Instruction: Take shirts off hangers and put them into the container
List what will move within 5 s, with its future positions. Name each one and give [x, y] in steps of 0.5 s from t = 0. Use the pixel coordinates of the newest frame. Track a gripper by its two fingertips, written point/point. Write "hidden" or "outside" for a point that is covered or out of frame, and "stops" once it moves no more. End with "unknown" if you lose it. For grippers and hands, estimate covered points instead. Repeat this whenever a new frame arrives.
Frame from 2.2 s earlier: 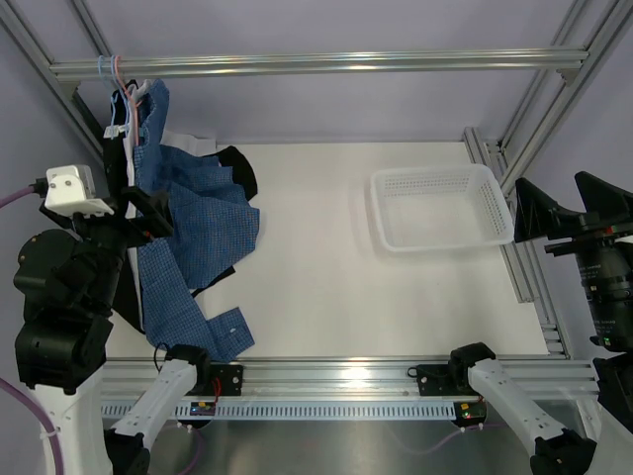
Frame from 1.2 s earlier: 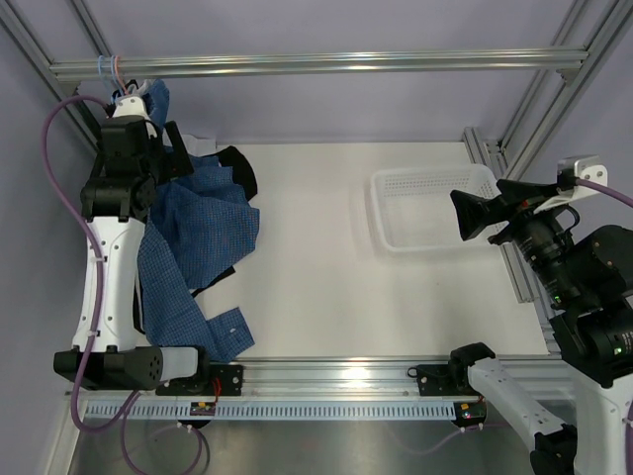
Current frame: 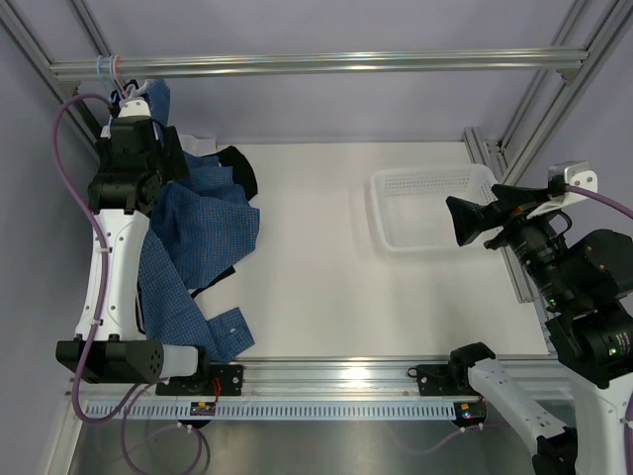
blue checked shirt: [190, 233] [190, 233] [192, 233] [202, 234] [215, 235] [215, 239] [215, 220] [231, 227] [251, 238] [264, 240] [264, 241]
pink hanger: [133, 121] [133, 121] [137, 121] [170, 121] [208, 121] [212, 122] [204, 107] [249, 155] [299, 206] [321, 211] [321, 211]
robot's left gripper: [129, 176]/[172, 166] [123, 176]/[167, 166] [143, 178]/[176, 171] [188, 165]/[188, 165] [216, 173]/[219, 173] [220, 166]/[223, 166] [202, 144]/[203, 144] [229, 205]/[230, 206] [276, 238]/[276, 239] [292, 242]/[293, 243] [281, 231]/[296, 240]
robot's right gripper: [449, 195]/[492, 183] [447, 196]/[490, 183] [445, 198]/[488, 185] [443, 197]/[485, 184] [439, 194]/[481, 181] [435, 194]/[476, 180] [438, 192]/[480, 178] [422, 199]/[459, 179] [350, 206]/[379, 191] [306, 188]/[327, 175] [316, 183]/[316, 183]

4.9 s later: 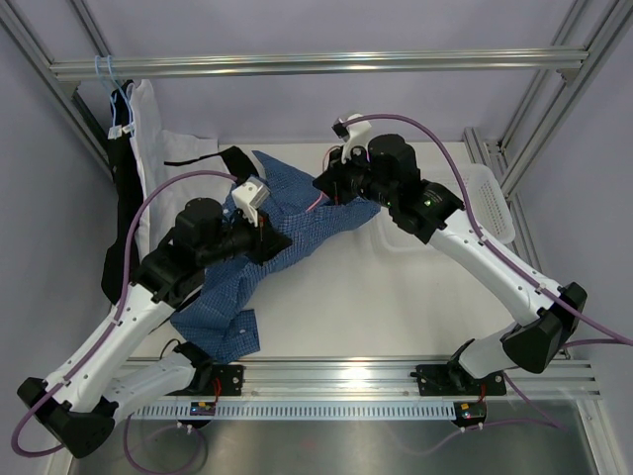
blue checked shirt: [264, 240] [264, 242] [265, 243] [266, 244] [268, 245] [272, 245] [277, 245] [280, 244] [287, 246] stops
pink hanger: [320, 210] [322, 212] [322, 213] [323, 215] [324, 216] [319, 210] [314, 205] [319, 210] [327, 203] [323, 197] [323, 198]
robot's left gripper: [288, 238]/[291, 240] [274, 205]/[296, 220] [286, 213]/[305, 230] [287, 220]/[302, 231] [293, 224]/[293, 225] [260, 224]/[260, 225] [230, 242]/[231, 242] [212, 227]/[212, 227] [219, 224]/[219, 224] [220, 227]/[220, 227] [217, 236]/[218, 236]
robot's right gripper: [316, 181]/[316, 181] [316, 187]/[316, 187] [317, 190]/[317, 190] [317, 193]/[317, 193] [319, 190]/[319, 190] [325, 185]/[325, 185] [315, 152]/[315, 152] [317, 183]/[317, 183] [332, 170]/[332, 170] [326, 167]/[326, 167] [322, 164]/[322, 164]

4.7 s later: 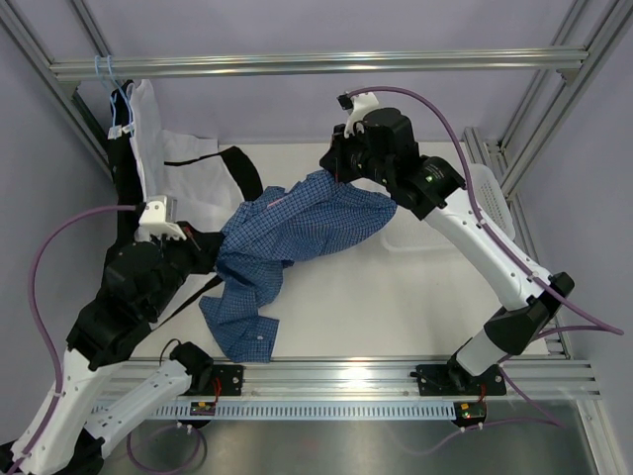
blue checked shirt: [288, 245] [289, 248] [289, 248] [289, 248] [289, 249] [292, 251] [295, 256] stops
pink hanger: [322, 194] [324, 202] [325, 205] [325, 206] [325, 207] [315, 212] [300, 211] [307, 209] [324, 209] [328, 211] [320, 215]
robot's left gripper: [220, 234]/[220, 234] [222, 233]/[222, 233] [237, 232]/[261, 233] [251, 225]/[264, 227] [246, 232]/[246, 232] [228, 249]/[243, 249] [191, 232]/[231, 233] [198, 243]/[237, 246] [209, 253]/[245, 262] [267, 216]/[291, 234] [299, 234]/[301, 236]
robot's right gripper: [326, 160]/[326, 160] [324, 166]/[324, 166] [332, 172]/[332, 172] [330, 171]/[330, 171] [332, 174]/[332, 174] [330, 172]/[330, 172] [307, 174]/[307, 174] [307, 152]/[307, 152] [343, 154]/[343, 154] [333, 174]/[333, 174] [328, 178]/[328, 178]

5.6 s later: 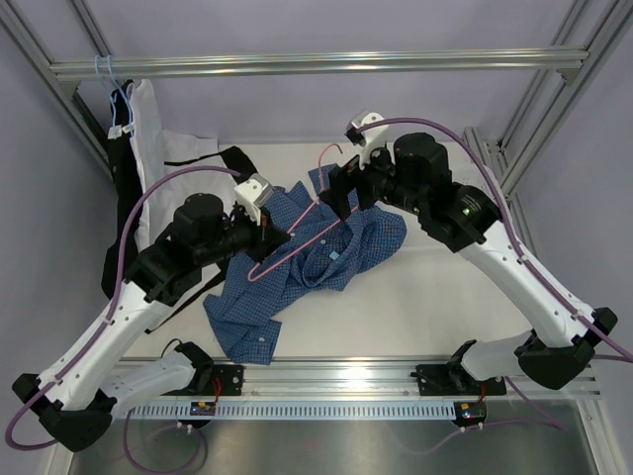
blue checked shirt: [296, 257] [296, 257] [296, 257] [295, 258] [294, 258] [299, 251] [337, 200] [402, 188] [423, 163] [450, 148] [486, 140]
pink hanger: [311, 221] [254, 163] [209, 128] [196, 125] [192, 126] [203, 126] [202, 126] [193, 126] stops
robot's left gripper: [289, 235]/[289, 235] [231, 193]/[231, 193] [202, 153]/[203, 153] [195, 156]/[199, 155] [164, 181]/[205, 173] [155, 215]/[197, 208] [157, 217]/[199, 210] [159, 218]/[201, 210] [164, 221]/[204, 213] stops
robot's right gripper: [321, 194]/[349, 169] [364, 204]/[400, 183] [351, 233]/[383, 215] [336, 243]/[366, 226] [307, 262]/[334, 247] [316, 269]/[317, 269] [338, 181]/[338, 181] [476, 134]/[476, 134] [477, 125]/[477, 125] [531, 83]/[531, 83] [544, 59]/[544, 59]

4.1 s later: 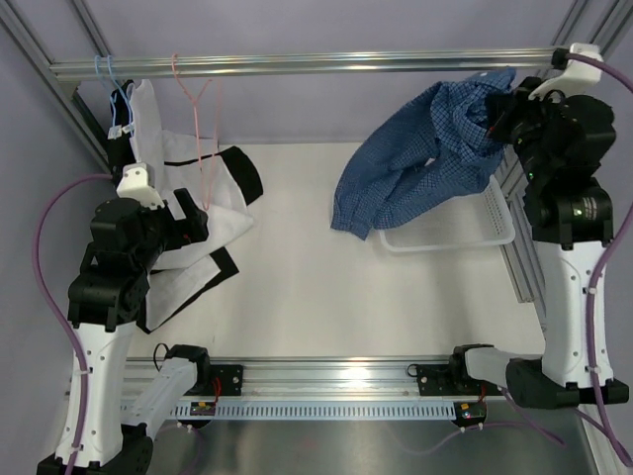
blue checked shirt: [424, 154] [460, 146] [495, 137] [472, 166] [441, 207] [432, 224] [430, 228] [431, 227] [431, 226] stops
robot's left gripper: [164, 222]/[204, 214] [165, 222]/[205, 214] [168, 222]/[207, 214] [171, 222]/[210, 215] [176, 225]/[213, 218] [178, 228]/[214, 221] [178, 228]/[215, 221] [179, 229]/[216, 221] stops
robot's right gripper: [494, 97]/[494, 97] [534, 83]/[534, 83] [558, 48]/[558, 48] [532, 56]/[532, 56] [461, 158]/[461, 158] [443, 208]/[443, 208] [443, 179]/[469, 199] [429, 259]/[456, 279] [425, 256]/[435, 264] [448, 200]/[448, 200] [452, 179]/[452, 179]

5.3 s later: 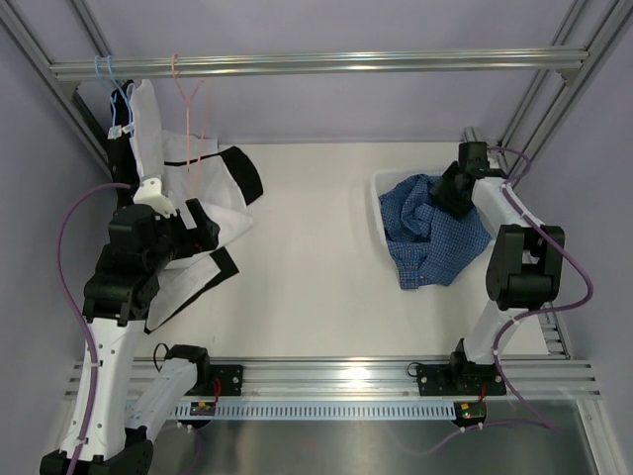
robot's right gripper: [433, 197]/[451, 211] [425, 214]/[456, 230] [407, 263]/[437, 277] [408, 268]/[422, 275] [419, 268]/[419, 268] [433, 178]/[433, 178] [416, 218]/[419, 219] [426, 185]/[457, 202] [426, 258]/[457, 274] [428, 256]/[452, 267] [444, 260]/[444, 260]

